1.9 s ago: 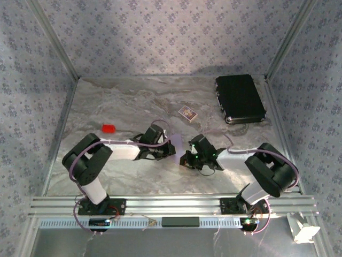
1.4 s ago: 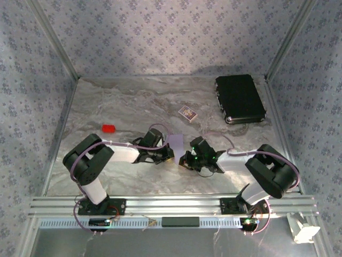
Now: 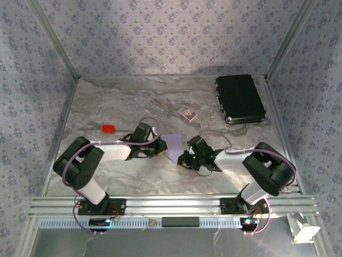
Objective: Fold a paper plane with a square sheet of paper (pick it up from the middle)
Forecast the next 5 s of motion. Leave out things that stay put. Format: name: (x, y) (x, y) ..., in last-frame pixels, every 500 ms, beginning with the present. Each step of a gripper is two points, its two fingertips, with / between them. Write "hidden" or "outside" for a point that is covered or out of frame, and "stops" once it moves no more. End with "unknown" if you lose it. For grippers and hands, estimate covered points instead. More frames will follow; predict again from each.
robot's left gripper: (166, 149)/(167, 148) (169, 152)/(170, 152) (169, 152)/(170, 152) (168, 152)/(168, 151) (168, 152)/(168, 152) (168, 152)/(168, 152) (166, 153)/(170, 151) (154, 147)/(160, 144) (153, 148)/(160, 145) (154, 149)/(160, 146) (156, 148)/(163, 144)
robot's right gripper: (178, 163)/(178, 163) (179, 163)/(179, 163) (170, 158)/(170, 158) (174, 162)/(174, 162) (179, 167)/(180, 167) (185, 170)/(186, 171) (187, 154)/(196, 155) (181, 153)/(188, 154) (180, 153)/(183, 153) stops

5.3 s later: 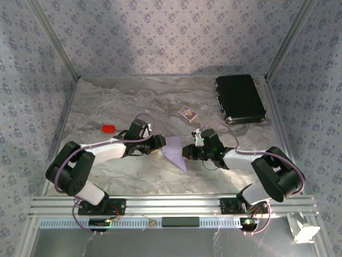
robot's left gripper: (158, 148)/(166, 144) (163, 147)/(167, 144) (166, 143)/(166, 143) (171, 145)/(171, 145) (174, 143)/(175, 142) (173, 140)/(173, 140) stops
robot's right gripper: (181, 152)/(182, 152) (182, 151)/(183, 151) (184, 150)/(189, 151) (193, 148)/(204, 148) (195, 151)/(206, 148) (192, 155)/(200, 150) (185, 165)/(191, 157) (186, 162)/(191, 156) (185, 160)/(189, 156) stops

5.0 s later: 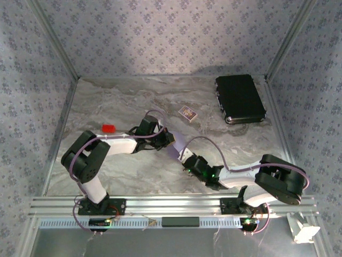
robot's left gripper: (175, 140)/(175, 140) (175, 140)/(175, 140) (175, 140)/(175, 140) (175, 140)/(175, 140) (175, 140)/(175, 140) (175, 140)/(175, 140) (174, 141)/(175, 140) (166, 140)/(174, 134) (165, 140)/(173, 135) (166, 140)/(171, 137) (171, 143)/(171, 143)
robot's right gripper: (186, 159)/(189, 156) (186, 159)/(190, 156) (186, 158)/(190, 154) (186, 158)/(190, 154) (186, 158)/(188, 156) (185, 159)/(188, 156) (186, 158)/(187, 157) (186, 156)/(186, 156) (183, 158)/(184, 157) stops

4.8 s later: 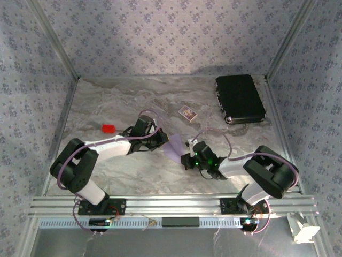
robot's left gripper: (168, 140)/(168, 140) (175, 145)/(175, 145) stops

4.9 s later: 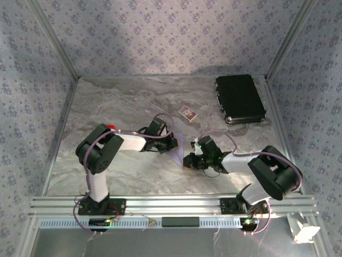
robot's right gripper: (183, 164)/(183, 164) (183, 165)/(184, 165) (184, 167)/(184, 167) (184, 167)/(184, 167) (183, 158)/(184, 159) (176, 155)/(177, 155) (178, 159)/(178, 159) (181, 163)/(181, 163) (184, 168)/(184, 168) (187, 169)/(187, 169) (179, 164)/(179, 164)

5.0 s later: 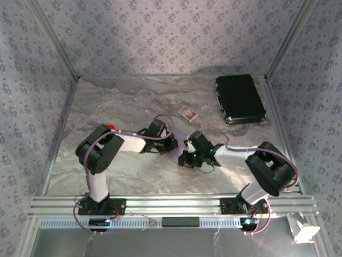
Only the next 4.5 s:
robot's left gripper: (178, 147)/(178, 147) (176, 147)/(176, 147) (175, 147)/(175, 147) (175, 147)/(175, 147) (172, 146)/(172, 146) (177, 151)/(177, 151) (172, 143)/(172, 143) (168, 138)/(168, 138) (161, 133)/(161, 133) (169, 136)/(169, 136)
robot's right gripper: (179, 164)/(179, 164) (186, 171)/(186, 171) (179, 156)/(179, 156) (178, 157)/(178, 157) stops

